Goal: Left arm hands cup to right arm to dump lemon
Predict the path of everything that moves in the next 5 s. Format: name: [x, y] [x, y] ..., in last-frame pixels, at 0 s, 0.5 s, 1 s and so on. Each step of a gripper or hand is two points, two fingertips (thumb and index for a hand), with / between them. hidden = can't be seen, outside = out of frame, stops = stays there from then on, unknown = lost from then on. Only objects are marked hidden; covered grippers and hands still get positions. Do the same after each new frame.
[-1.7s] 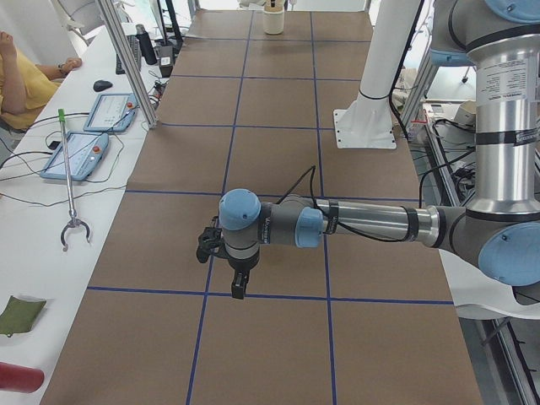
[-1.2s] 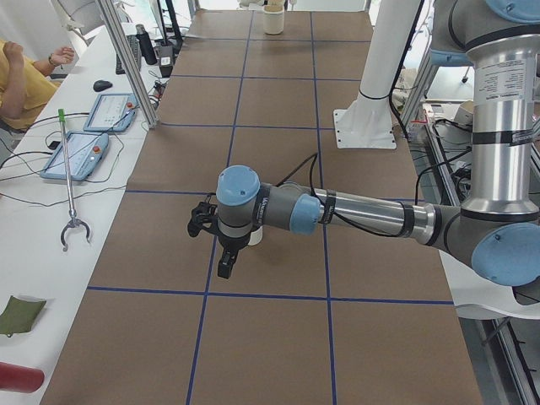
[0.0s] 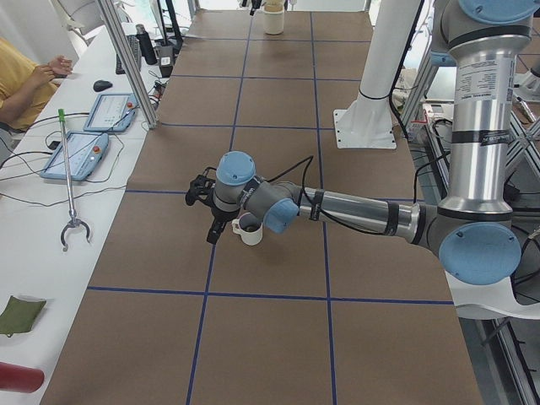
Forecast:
white mug: [250, 230] [250, 230] [250, 230] [250, 226] [250, 222] [238, 179] [225, 134] [218, 98] [220, 80] [223, 75] [227, 71]
human hand on the left: [48, 67]/[55, 73] [46, 63]/[53, 69] [45, 60]/[51, 65] [45, 58]/[51, 63] [46, 57]/[51, 62] [43, 56]/[49, 60] stops
robot's left gripper: [213, 240]/[226, 217] [232, 236]/[239, 213] [240, 242]/[247, 220] [244, 235]/[246, 229] [246, 228]/[246, 227] [234, 192]/[234, 191] [215, 136]/[215, 135] [218, 97]/[218, 96] [221, 82]/[221, 81] [224, 77]/[224, 76] [230, 76]/[230, 75]
robot's right gripper: [252, 15]/[244, 7] [250, 20]/[242, 12] [250, 21]/[242, 13] [250, 21]/[243, 13] [249, 20]/[241, 12] [238, 21]/[229, 13] [224, 36]/[213, 26] [222, 55]/[210, 40] [230, 65]/[219, 49] [242, 73]/[230, 58] [246, 75]/[234, 60]

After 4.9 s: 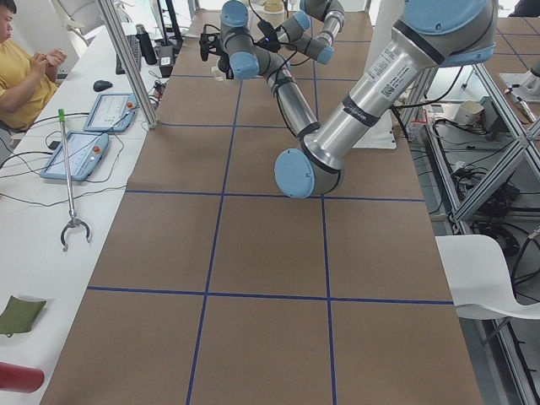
white mug: [226, 72] [230, 69] [233, 67] [236, 65] [237, 65] [237, 61] [234, 52] [231, 44] [237, 32] [246, 20] [256, 11]
robot's left gripper: [228, 76]/[228, 75] [234, 75]/[234, 74] [238, 72]/[238, 71] [242, 69]/[242, 69] [243, 68]/[243, 67] [243, 71]/[243, 62] [233, 79]/[235, 57] [215, 111]/[222, 91] [202, 156]/[214, 137] [193, 196]/[210, 176] [195, 205]/[212, 185]
robot's right gripper: [245, 75]/[234, 60] [246, 76]/[234, 60] [246, 76]/[234, 60] [246, 76]/[234, 60] [245, 74]/[234, 59] [246, 77]/[236, 64] [244, 75]/[236, 65] [232, 61]/[228, 54] [231, 44]/[227, 38] [244, 32]/[241, 26] [260, 20]/[257, 15]

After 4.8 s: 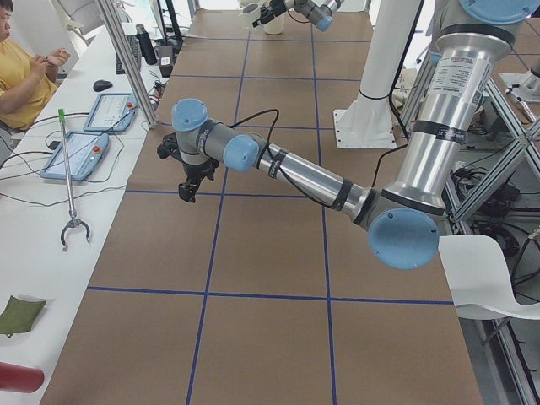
white mug: [251, 13] [262, 9] [268, 5] [270, 2] hidden hidden hidden hidden hidden hidden hidden
robot's left gripper: [193, 201]/[210, 181] [197, 209]/[213, 188] [198, 211]/[214, 190] [198, 210]/[214, 189] [197, 208]/[213, 187] [196, 206]/[213, 185] [195, 206]/[212, 185] stops
robot's right gripper: [253, 25]/[250, 20] [264, 16]/[262, 14] [271, 4]/[270, 6] outside/[272, 2] outside/[272, 1] outside outside outside outside outside outside

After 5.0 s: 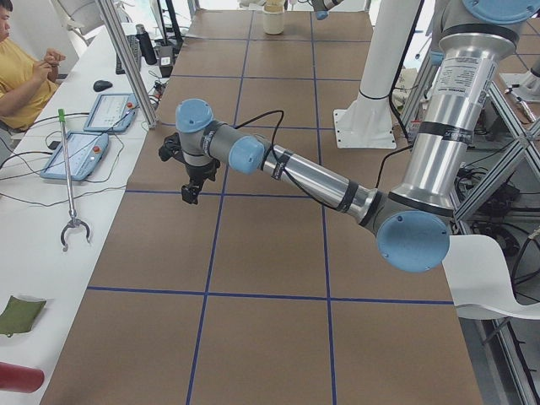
white mug: hidden hidden hidden hidden hidden hidden [229, 5] hidden hidden [231, 55] [234, 59]
human hand on the left: [45, 62]/[51, 67] [43, 59]/[50, 64] [49, 62]/[55, 67] [55, 67]/[62, 72] [61, 72]/[68, 77] [62, 74]/[69, 79] stops
human hand on the right: [56, 51]/[65, 57] [58, 52]/[67, 57] [58, 57]/[67, 61] [57, 62]/[65, 65] [57, 66]/[64, 70] [57, 69]/[64, 72] stops
robot's left gripper: [195, 202]/[212, 181] [196, 204]/[213, 183] [197, 206]/[213, 185] [197, 202]/[212, 180] [201, 177]/[211, 154] [209, 142]/[214, 120] [224, 110]/[225, 89] [235, 91]/[232, 71] [237, 77]/[231, 57] [240, 76]/[233, 57] [244, 77]/[238, 57]
robot's right gripper: outside outside outside outside [265, 1]/outside [242, 2]/outside [231, 14]/[225, 6] [227, 34]/[222, 25] [229, 59]/[224, 46] [233, 69]/[230, 53] [238, 73]/[235, 57]

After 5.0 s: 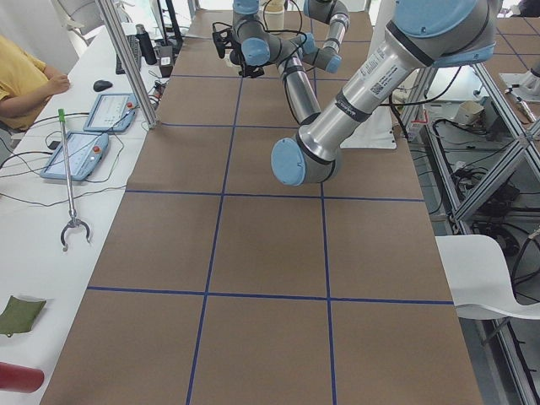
white mug: [235, 59] [236, 61] [237, 61] [238, 62] [238, 62] [238, 62] [238, 62] [238, 63] [239, 64] [232, 71] [226, 87]
robot's left gripper: [244, 77]/[238, 57] [243, 75]/[240, 63] [245, 73]/[243, 66] [246, 72]/[244, 66] [246, 72]/[244, 66] [245, 70]/[245, 69] [245, 71]/[245, 70] [245, 70]/[245, 70] [243, 70]/[243, 69] [233, 75]/[233, 75] [222, 87]/[222, 86]
robot's right gripper: [238, 74]/[235, 57] [240, 75]/[236, 58] [240, 74]/[237, 58] [241, 75]/[237, 58] [242, 75]/[238, 59] [242, 75]/[238, 59] [244, 75]/[239, 58] [250, 77]/[246, 59] [262, 76]/[257, 58] [265, 69]/[260, 52] [257, 62]/[252, 46]

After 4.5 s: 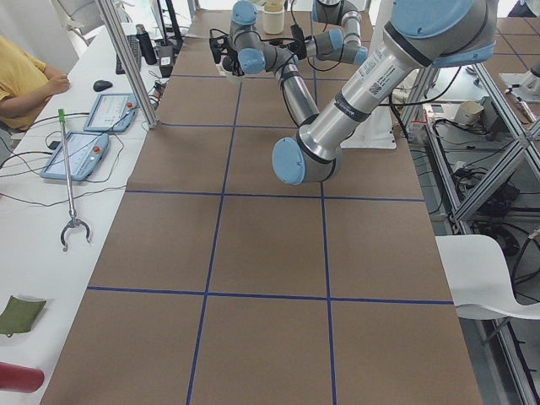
white mug: [233, 70] [227, 86] [220, 101] [223, 129] [228, 163] [234, 194] [238, 212] [241, 228] stops
human hand on the left: [63, 76]/[69, 81] [63, 76]/[69, 81] [63, 76]/[69, 81] [59, 82]/[65, 87] [53, 91]/[58, 95] [47, 99]/[52, 103] [48, 99]/[53, 103] [48, 99]/[53, 103] [49, 100]/[55, 103] [57, 93]/[63, 97] [69, 83]/[75, 87]
human hand on the right: [57, 72]/[64, 75] [57, 72]/[64, 75] [57, 72]/[64, 75] [63, 70]/[70, 71] [70, 67]/[78, 66] [76, 65]/[85, 62] [71, 66]/[80, 62] [66, 68]/[75, 62] outside outside outside
robot's left gripper: [234, 75]/[234, 74] [222, 86]/[222, 85] [218, 101]/[218, 101] [218, 124]/[218, 124] [222, 157]/[222, 156] [228, 197]/[229, 196] [234, 219]/[234, 218] [234, 229]/[234, 228] [227, 233]/[235, 215] [209, 252]/[221, 228] [215, 275]/[226, 247]
robot's right gripper: [265, 69]/[260, 53] [258, 62]/[253, 46] [234, 55]/[229, 39] [223, 46]/[219, 33] [225, 36]/[223, 26] [227, 27]/[224, 18] [228, 16]/[224, 8] [231, 12]/[227, 4] [232, 8]/[229, 0] [235, 7]/outside [246, 8]/[244, 1]

